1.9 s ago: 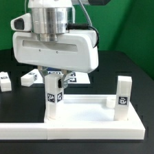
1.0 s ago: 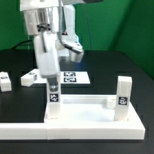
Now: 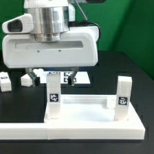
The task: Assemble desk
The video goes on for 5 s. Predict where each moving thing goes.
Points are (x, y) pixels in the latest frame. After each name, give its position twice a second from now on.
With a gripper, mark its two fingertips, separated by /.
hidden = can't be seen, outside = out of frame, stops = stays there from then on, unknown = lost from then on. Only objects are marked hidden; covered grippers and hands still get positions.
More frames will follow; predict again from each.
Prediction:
gripper: (39, 86)/(67, 85) (47, 85)/(59, 86) (51, 84)/(58, 88) (51, 84)/(51, 88) (48, 85)/(60, 91) (43, 87)/(66, 90) (43, 89)/(65, 89) (48, 88)/(58, 90) (56, 87)/(55, 91) (61, 86)/(56, 90) (58, 85)/(64, 92)

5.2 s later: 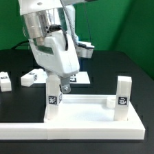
gripper: (55, 85)/(65, 91) (44, 85)/(69, 86) (51, 85)/(60, 87) (53, 84)/(56, 89) (58, 85)/(53, 90) (58, 84)/(52, 90) (82, 60)/(76, 66) (82, 61)/(76, 68) (87, 72)/(87, 83) (88, 75)/(87, 84) (84, 84)/(83, 95)

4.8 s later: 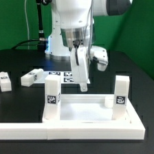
white tagged desk leg: (53, 97) (53, 97) (53, 97) (53, 97) (51, 95) (51, 94) (50, 97) (58, 98) (83, 96) (92, 90) (100, 84)
white tagged desk leg: (121, 98) (121, 98) (121, 98) (120, 98) (118, 97) (117, 97) (116, 95) (117, 90) (107, 78) (90, 73) (73, 69)
white desk top: (85, 110) (85, 110) (85, 110) (85, 110) (84, 108) (83, 108) (81, 107) (81, 106) (76, 103) (74, 101) (71, 99)
gripper: (86, 80)/(85, 90) (84, 84)/(84, 95) (81, 90)/(81, 99) (81, 91)/(80, 102) (81, 96)/(81, 97) (81, 96)/(81, 97) (72, 96)/(72, 97) (68, 96)/(69, 97) (55, 97)/(57, 97) (52, 99)/(54, 99) (54, 99)/(56, 99)

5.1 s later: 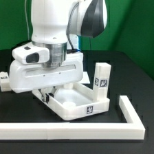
white tagged desk leg: (102, 83) (110, 82) (103, 78) (99, 77) (108, 80) (113, 82) (114, 83) stops
white tagged desk leg: (69, 68) hidden (49, 72) (44, 76) (52, 78) (57, 81) (56, 82) stops
white desk top: (71, 99) (76, 100) (70, 101) (70, 103) (80, 106) (87, 109) (87, 110) stops
gripper: (50, 100)/(52, 99) (60, 104)/(61, 103) (65, 109)/(66, 108) (70, 111)/(70, 110) (84, 115)/(84, 115) (93, 117)/(93, 116) (92, 120)/(91, 115) (92, 123)/(90, 113) (91, 122)/(89, 112) (63, 66)/(71, 63) (57, 66)/(74, 65)

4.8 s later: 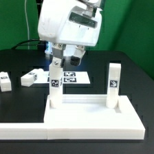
gripper: (60, 66)/(73, 65) (34, 55)/(56, 56) (12, 47)/(40, 50) (4, 55)/(30, 57) (10, 63)/(31, 65) (14, 65)/(31, 66) (20, 67)/(36, 69) (18, 71)/(34, 73) (19, 74)/(35, 77) (23, 76)/(35, 79) (25, 77)/(32, 78)

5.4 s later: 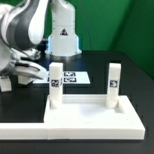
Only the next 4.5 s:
white tagged desk leg: (29, 75) (28, 64) (46, 39) (70, 39) (79, 48) (88, 54) (105, 55) (128, 66) (138, 74) (132, 80)
gripper: (24, 76)/(31, 78) (22, 59)/(30, 59) (37, 38)/(47, 38) (65, 31)/(75, 31) (73, 36)/(85, 37) (81, 40)/(94, 41) (104, 41)/(118, 41) (114, 51)/(127, 51) (133, 61)/(147, 60) (127, 67)/(141, 67)

